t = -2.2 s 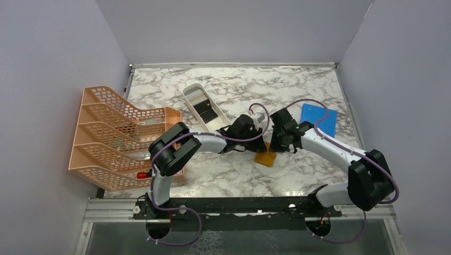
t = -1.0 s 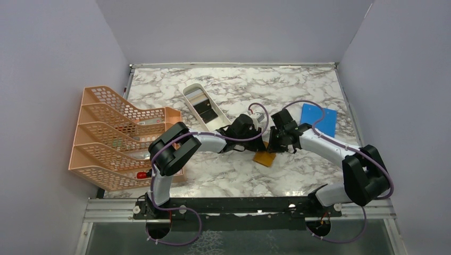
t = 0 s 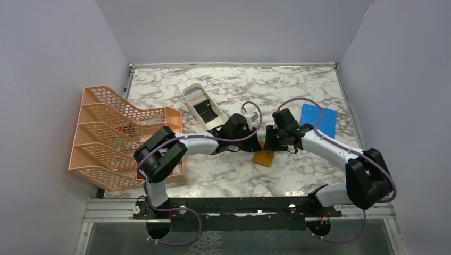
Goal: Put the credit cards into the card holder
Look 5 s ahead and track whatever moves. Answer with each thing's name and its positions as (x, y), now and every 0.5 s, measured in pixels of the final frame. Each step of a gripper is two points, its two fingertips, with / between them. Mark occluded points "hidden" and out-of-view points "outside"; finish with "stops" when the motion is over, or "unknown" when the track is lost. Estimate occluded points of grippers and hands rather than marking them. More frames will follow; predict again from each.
robot's left gripper: (259, 148)/(261, 149) (258, 150)/(260, 151) (257, 152)/(259, 152) (257, 152)/(259, 152) (257, 152)/(259, 152) (257, 152)/(259, 153) (257, 153)/(258, 153) (257, 152)/(258, 153) (256, 152)/(258, 153) (255, 153)/(256, 154) (248, 124)/(258, 128)
robot's right gripper: (264, 149)/(272, 149) (262, 149)/(270, 149) (261, 151)/(266, 151) (263, 148)/(268, 148) (266, 150)/(269, 150) (267, 151)/(269, 151) (267, 155)/(269, 155) (266, 154)/(268, 154) (265, 153)/(267, 153) (265, 151)/(268, 151) (271, 134)/(289, 137)

